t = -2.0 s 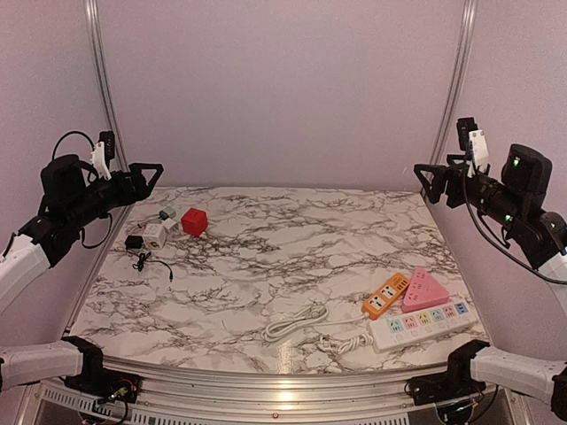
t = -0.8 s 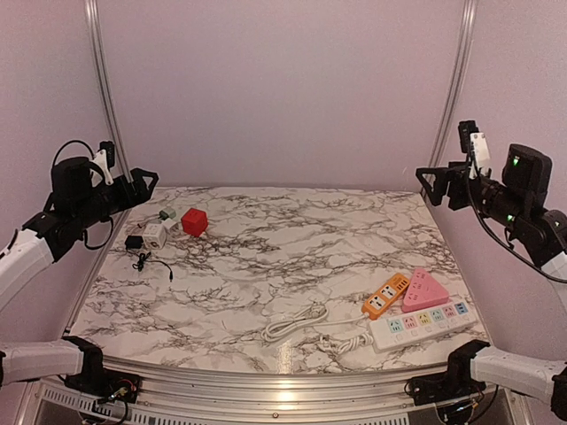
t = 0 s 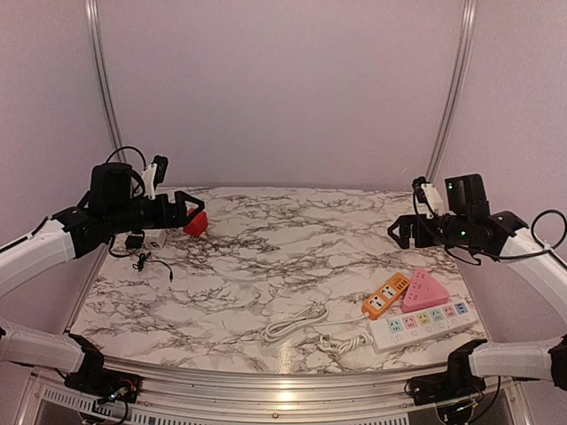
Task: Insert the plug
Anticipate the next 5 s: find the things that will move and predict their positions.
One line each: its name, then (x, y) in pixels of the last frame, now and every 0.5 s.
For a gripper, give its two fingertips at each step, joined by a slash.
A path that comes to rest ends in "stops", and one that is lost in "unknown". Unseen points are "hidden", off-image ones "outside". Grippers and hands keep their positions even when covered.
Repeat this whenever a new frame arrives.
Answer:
orange power strip: (385, 296) (385, 296) (385, 296) (385, 296) (385, 296) (378, 293) (359, 280) (336, 262) (303, 249) (281, 245) (271, 249)
robot's left gripper: (177, 208)/(202, 204) (227, 241)/(253, 255) (254, 271)/(277, 293) (270, 287)/(290, 313) (275, 301)/(293, 324) (273, 300)/(291, 322) (264, 281)/(283, 299) (255, 281)/(276, 296) (252, 279)/(272, 293) (248, 272)/(270, 285) (239, 265)/(264, 277)
robot's right gripper: (389, 231)/(419, 228) (380, 260)/(409, 258) (362, 289)/(392, 287) (368, 293)/(399, 294) (366, 295)/(397, 297) (358, 298)/(388, 300) (337, 287)/(368, 288) (320, 270)/(346, 269) (296, 255)/(311, 253) (270, 250)/(286, 245) (259, 257)/(281, 245)

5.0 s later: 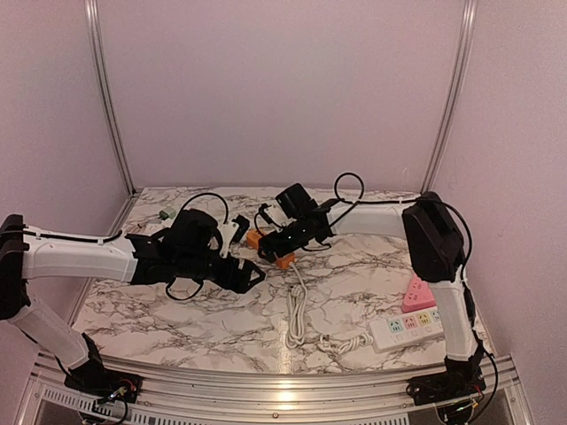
bundled white cord of the orange strip: (297, 314) (297, 314) (297, 315) (304, 312) (329, 300) (346, 286) (348, 277) stops
robot's left gripper: (239, 265)/(264, 276) (230, 259)/(257, 269) (220, 254)/(248, 261) (218, 256)/(246, 263) (210, 248)/(238, 253) (186, 227)/(215, 225) (171, 206)/(201, 201) (170, 189)/(199, 187) (174, 208)/(202, 210) (179, 217)/(205, 222) (182, 212)/(207, 217)
robot's right gripper: (260, 256)/(282, 244) (268, 288)/(293, 268) (287, 312)/(315, 291) (293, 313)/(314, 297) (319, 295)/(340, 280) (337, 280)/(357, 263) (334, 251)/(361, 228) (338, 237)/(368, 214) stops

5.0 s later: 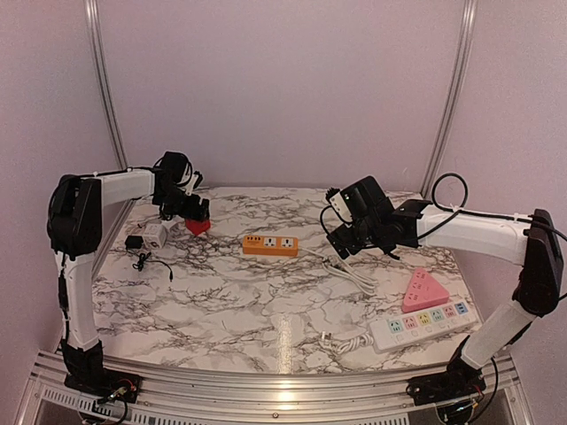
red cube plug adapter: (197, 221) (197, 221) (197, 221) (214, 219) (232, 217) (255, 225) (278, 236) (281, 225) (280, 221) (282, 223) (285, 226)
robot's left gripper: (182, 212)/(207, 217) (185, 207)/(209, 216) (186, 216)/(207, 223) (194, 217)/(206, 220) (205, 212)/(217, 212) (250, 228)/(256, 233) (276, 232)/(276, 243) (275, 222)/(281, 225) (271, 223)/(283, 212) (276, 233)/(287, 218) (278, 231)/(289, 215)
robot's right gripper: (336, 240)/(365, 217) (336, 240)/(365, 217) (336, 240)/(365, 217) (336, 240)/(365, 217) (332, 241)/(361, 218) (329, 241)/(358, 218) (317, 259)/(339, 228) (311, 259)/(337, 227) (295, 261)/(318, 227) (285, 246)/(309, 218) (275, 249)/(299, 220)

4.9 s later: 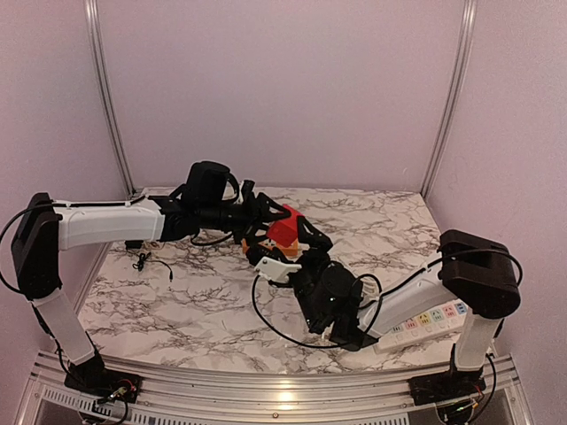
orange power strip: (270, 245) (270, 245) (270, 245) (270, 245) (270, 245) (270, 245) (272, 251) (275, 263) (274, 268) stops
red cube plug adapter: (284, 226) (287, 226) (291, 224) (297, 218) (296, 216) (296, 227) (300, 225) (306, 220) (288, 237) (278, 252) (278, 253)
robot's left gripper: (278, 231)/(289, 216) (282, 232)/(293, 216) (282, 234)/(298, 209) (254, 205)/(269, 183) (243, 222)/(262, 213) (248, 220)/(265, 216) (249, 240)/(264, 237) (257, 266)/(270, 264) (247, 243)/(264, 239) (232, 233)/(249, 227) (229, 234)/(247, 228)
robot's right gripper: (276, 249)/(299, 220) (280, 243)/(299, 223) (286, 240)/(300, 225) (292, 231)/(312, 215) (290, 222)/(311, 212) (290, 237)/(310, 229) (297, 227)/(318, 223) (300, 222)/(319, 220) (281, 237)/(299, 234) (274, 252)/(291, 247) (273, 254)/(290, 249)

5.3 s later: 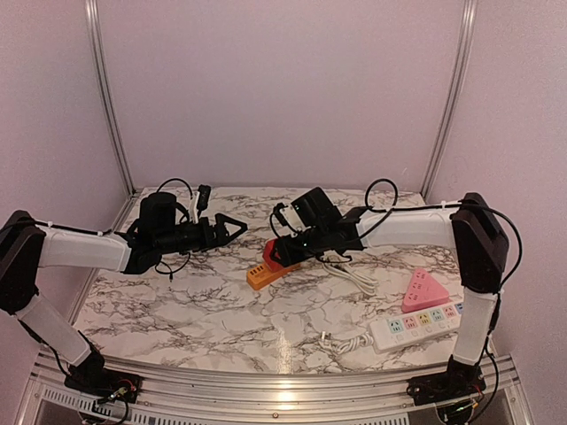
orange power strip: (274, 270) (273, 269) (273, 268) (272, 267) (270, 264) (268, 262) (268, 262) (268, 262) (268, 262) (265, 262) (256, 255)
red cube plug adapter: (277, 254) (276, 256) (274, 256) (272, 256) (271, 255) (269, 253) (269, 252) (269, 251) (269, 251) (267, 250) (258, 244)
bundled white cord of the orange strip: (349, 274) (349, 274) (348, 274) (347, 273) (346, 271) (344, 268) (344, 268) (343, 268) (342, 267) (333, 255) (317, 240)
robot's left gripper: (229, 234)/(246, 227) (229, 235)/(246, 228) (228, 236)/(246, 229) (225, 240)/(242, 231) (222, 243)/(240, 233) (221, 245)/(239, 235) (220, 249)/(238, 239) (227, 241)/(248, 240) (246, 249)/(274, 259) (245, 248)/(273, 261) (235, 240)/(264, 252)
robot's right gripper: (272, 257)/(288, 251) (272, 259)/(288, 252) (270, 258)/(286, 250) (269, 260)/(285, 251) (266, 261)/(281, 252) (265, 259)/(280, 250) (265, 259)/(292, 241) (302, 238)/(334, 225) (338, 267)/(367, 261) (336, 268)/(359, 263) (315, 247)/(334, 243)

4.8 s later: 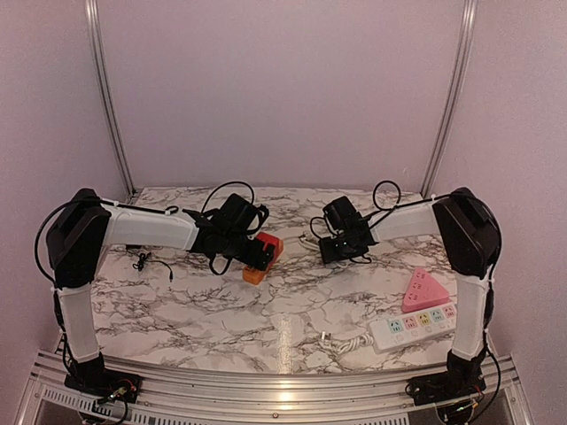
orange power strip: (263, 261) (245, 246) (232, 228) (222, 218) stops
red cube plug adapter: (266, 250) (247, 234) (232, 216) (220, 207) stops
bundled white cord of the orange strip: (327, 248) (305, 229) (293, 219) stops
robot's left gripper: (241, 244)/(271, 257) (221, 231)/(251, 241) (207, 217)/(235, 226) (191, 210)/(219, 216) (150, 191)/(177, 184) (160, 194)/(175, 179) (171, 203)/(183, 187) (197, 174)/(212, 168) (213, 194)/(232, 200) (211, 199)/(228, 208) (212, 201)/(224, 208)
robot's right gripper: (324, 255)/(343, 251) (298, 231)/(320, 226) (286, 225)/(312, 219) (293, 222)/(321, 214) (291, 239)/(319, 228) (297, 249)/(325, 239) stops

